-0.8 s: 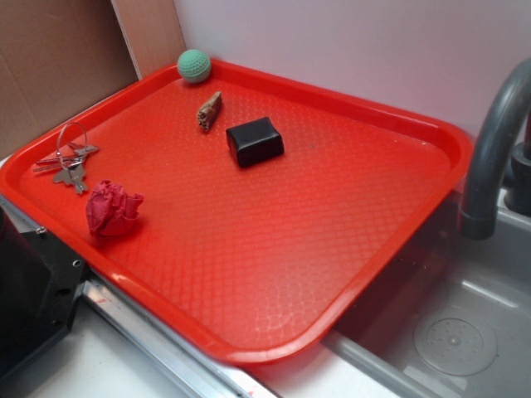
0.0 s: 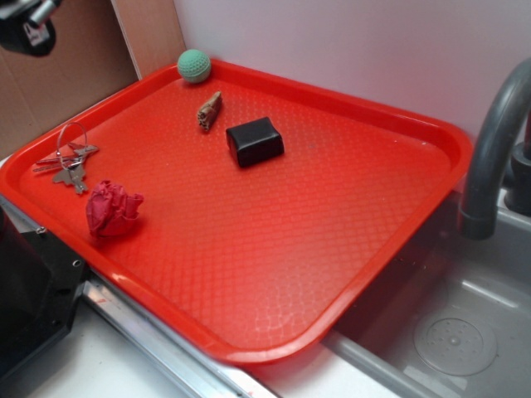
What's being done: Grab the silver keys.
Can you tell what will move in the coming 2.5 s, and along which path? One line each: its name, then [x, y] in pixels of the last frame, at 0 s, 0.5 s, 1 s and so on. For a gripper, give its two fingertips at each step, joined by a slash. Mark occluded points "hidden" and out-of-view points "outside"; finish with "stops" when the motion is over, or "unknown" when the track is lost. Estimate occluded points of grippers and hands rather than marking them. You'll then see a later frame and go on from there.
silver keys on wire ring: [69, 160] [69, 160] [69, 160] [68, 161] [72, 152] [77, 78]
robot's right gripper: outside/[45, 26] [31, 101]/[83, 113] [43, 129]/[89, 146] [71, 144]/[104, 157] [81, 134]/[95, 140] [77, 31]/[89, 35]

